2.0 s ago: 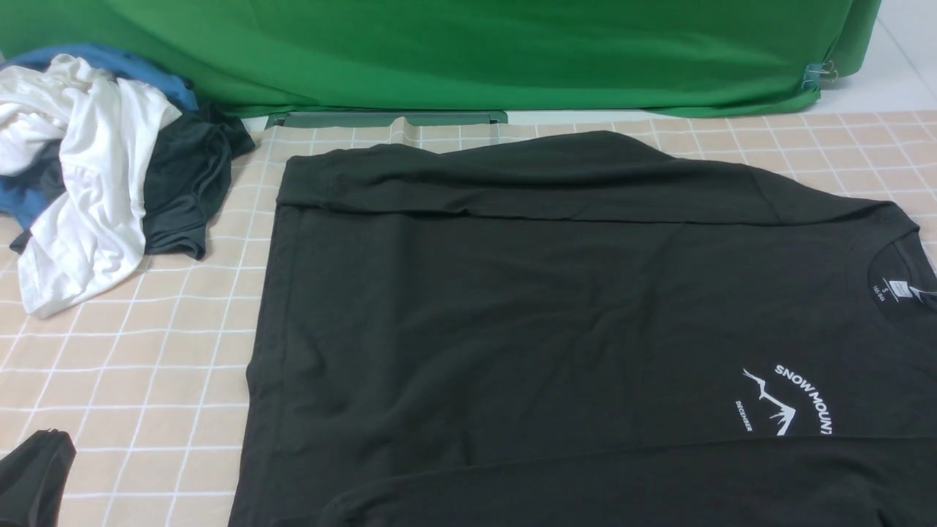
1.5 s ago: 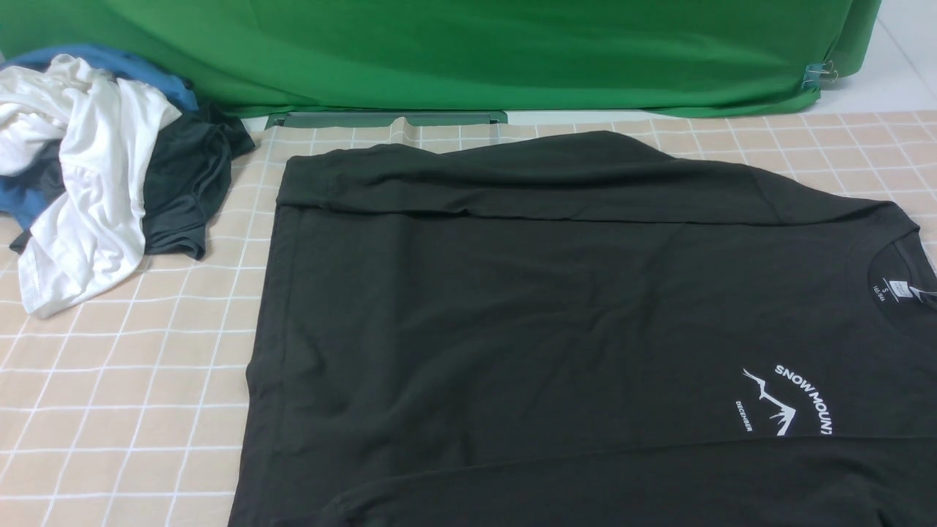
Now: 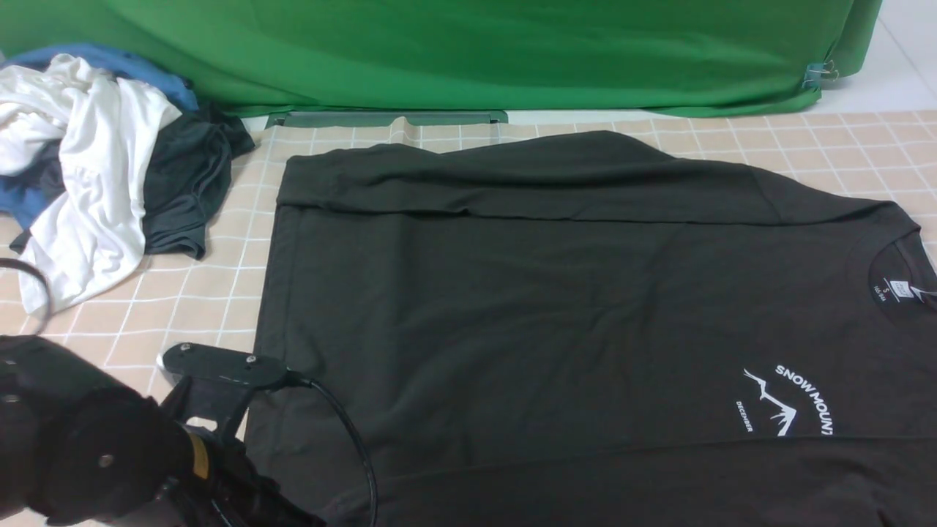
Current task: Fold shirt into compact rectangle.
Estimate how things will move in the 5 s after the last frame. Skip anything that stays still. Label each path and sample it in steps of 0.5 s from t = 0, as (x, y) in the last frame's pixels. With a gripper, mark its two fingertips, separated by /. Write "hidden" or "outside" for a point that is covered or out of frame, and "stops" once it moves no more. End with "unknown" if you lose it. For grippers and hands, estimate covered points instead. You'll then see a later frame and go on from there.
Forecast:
robot's left gripper: outside (273, 511)/outside outside (279, 441)/(282, 442) (276, 248)/(279, 248) (276, 260)/(278, 261) (244, 206)/(289, 213) (274, 172)/(314, 172) (275, 197)/(310, 193) (281, 168)/(284, 168) (276, 171)/(280, 171)
robot's right gripper: outside (920, 309)/(925, 307) stops

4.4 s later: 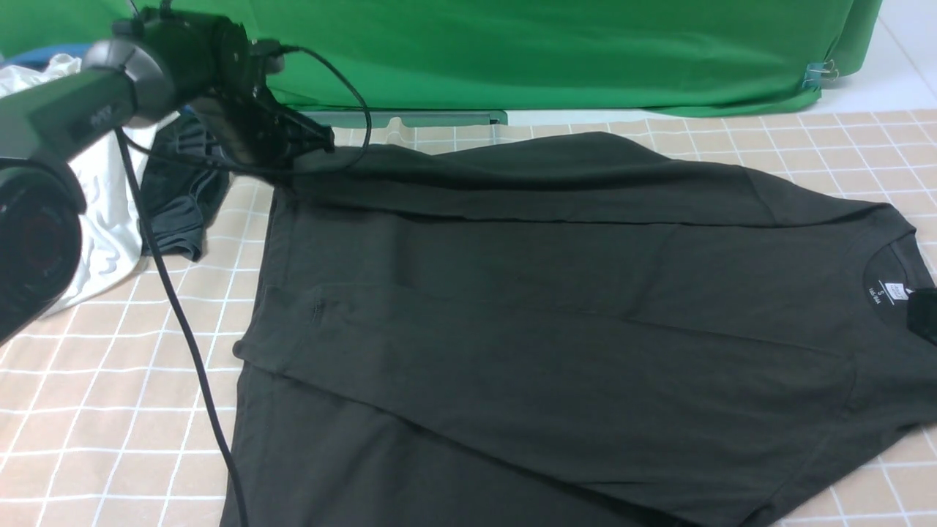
black long-sleeve shirt: (571, 346) (571, 346) (569, 350) (568, 352) (568, 353) (568, 353) (568, 353) (565, 354) (560, 358) (555, 363) (547, 347)
robot's left gripper: (282, 176)/(285, 176) (283, 183)/(286, 183) (269, 199)/(273, 199) (253, 363)/(257, 363) (221, 393)/(268, 394) outside outside outside outside outside outside
robot's right gripper: (917, 309)/(927, 307) (917, 309)/(927, 306) (917, 309)/(927, 306) (915, 311)/(928, 308) (915, 322)/(931, 319) (896, 359)/(911, 355) (894, 357)/(910, 353) (908, 414)/(924, 410) (903, 490)/(910, 488) (840, 473)/(909, 467) (815, 496)/(863, 490)

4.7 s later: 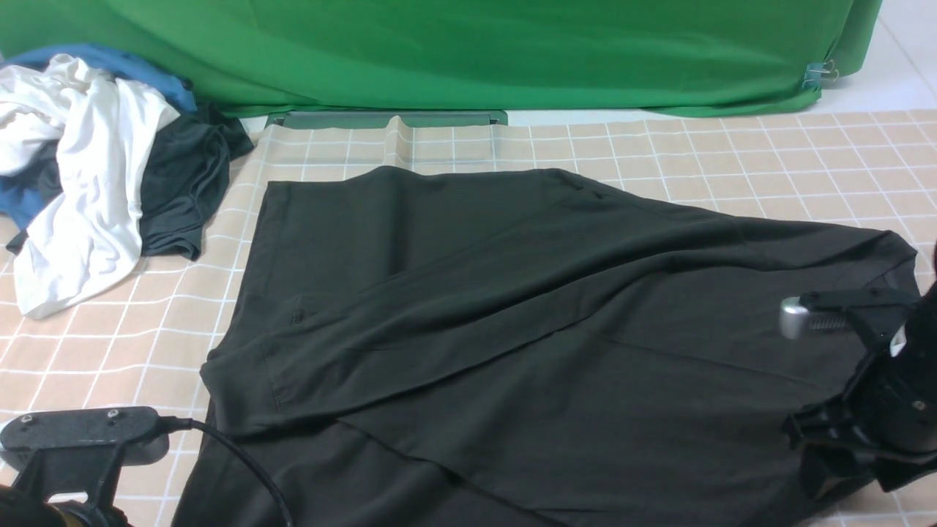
black long-sleeve shirt: (553, 365) (543, 335) (532, 305) (522, 276) (531, 246) stops
robot's left gripper: outside outside (128, 346)/(134, 345) (162, 200)/(166, 198) (218, 152)/(222, 151) (209, 128)/(240, 117) (350, 266)/(352, 266) (340, 320)/(342, 320) (325, 308)/(327, 308) (327, 300)/(329, 300) (329, 295)/(331, 295)
robot's right gripper: (811, 487)/(881, 482) (840, 490)/(847, 489) (865, 383)/(871, 383) (804, 232)/(808, 232) (741, 182)/(745, 181) (725, 155)/(756, 150) (639, 214)/(643, 213) (630, 235)/(633, 234) (815, 143)/(820, 142) (884, 219)/(923, 223) (849, 226)/(856, 227)

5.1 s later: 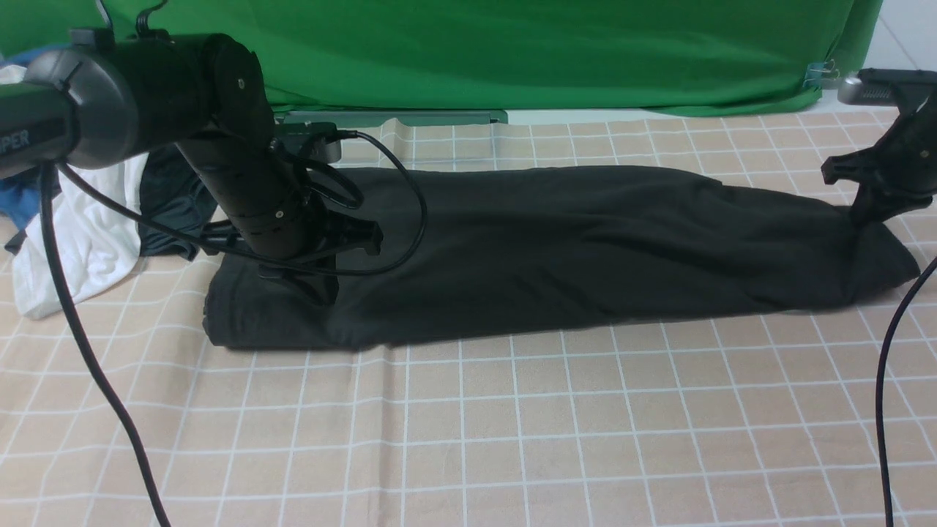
black long-sleeve shirt: (534, 250) (550, 249) (550, 249) (557, 247) (564, 244) (518, 246) (472, 248) (435, 250) stops
robot's left gripper: (329, 295)/(331, 295) (329, 295)/(331, 295) (317, 246)/(319, 246) (295, 216)/(298, 216) (281, 222)/(284, 222) (194, 181)/(196, 181) (154, 181)/(157, 180) (166, 180)/(169, 180) (195, 164)/(198, 163) (309, 260)/(311, 260) (277, 307)/(279, 307)
robot's right gripper: (855, 222)/(862, 222) (885, 202)/(893, 202) (897, 214)/outside (869, 260)/(925, 263) (920, 208)/(931, 208) (747, 94)/(757, 94) (418, 137)/(429, 137) (287, 197)/(302, 197) (382, 153)/(417, 145) (571, 191)/(574, 191) (596, 302)/(599, 301)

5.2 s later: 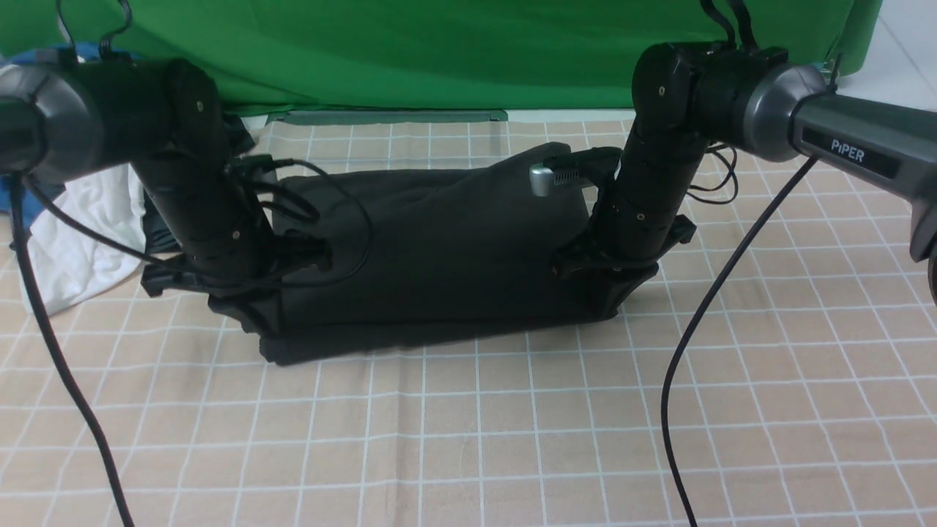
robot's left gripper: (273, 329)/(275, 329) (237, 268)/(239, 267) (288, 181)/(290, 180) (326, 226)/(363, 229) (343, 243)/(345, 243) (309, 192)/(311, 192) (310, 210)/(326, 213) (316, 240)/(351, 250) (330, 216)/(333, 217) (318, 207)/(321, 208) (292, 171)/(312, 176)
robot's right gripper: (597, 312)/(600, 311) (625, 259)/(628, 257) (647, 222)/(651, 221) (646, 220)/(651, 219) (643, 214)/(648, 213) (641, 212)/(647, 210) (639, 211)/(646, 210) (637, 209)/(644, 208) (634, 203)/(641, 201) (631, 202)/(638, 200) (635, 212)/(642, 210)

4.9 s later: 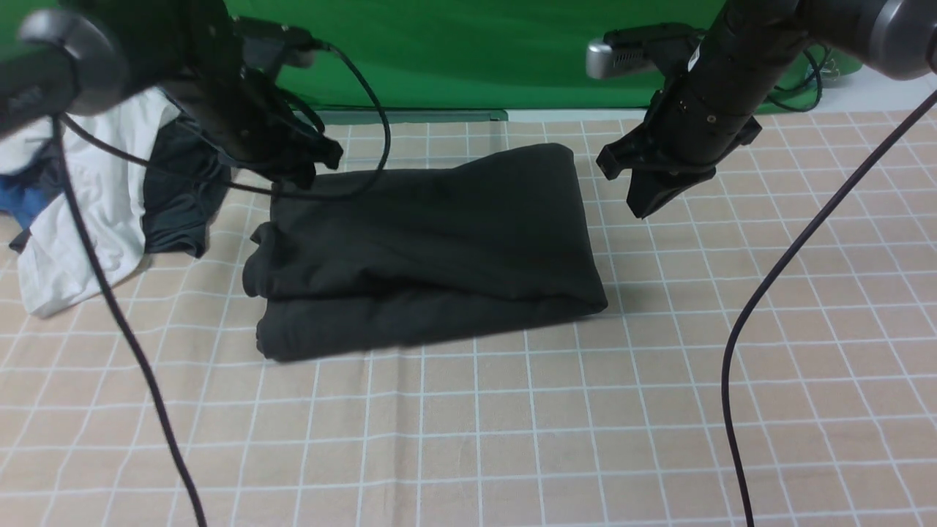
black long-sleeve shirt: (430, 252) (430, 252) (430, 252) (430, 252) (430, 252) (430, 252) (472, 267) (543, 299) stops
robot's left gripper: (287, 173)/(310, 179) (321, 289)/(322, 289) (346, 241)/(347, 241) (383, 288)/(385, 288) (283, 222)/(285, 223) (226, 347)/(229, 347) (218, 340)/(220, 340) (221, 340)/(224, 340) (214, 350)/(217, 351) (134, 328)/(136, 329) (86, 366)/(90, 367)
robot's right gripper: (633, 209)/(641, 207) (601, 222)/(606, 221) (587, 214)/(591, 213) (614, 216)/(620, 214) (606, 267)/(653, 256) (562, 302)/(602, 293) (621, 300)/(631, 297) (699, 344)/(733, 331) (895, 57)/(901, 55) outside outside

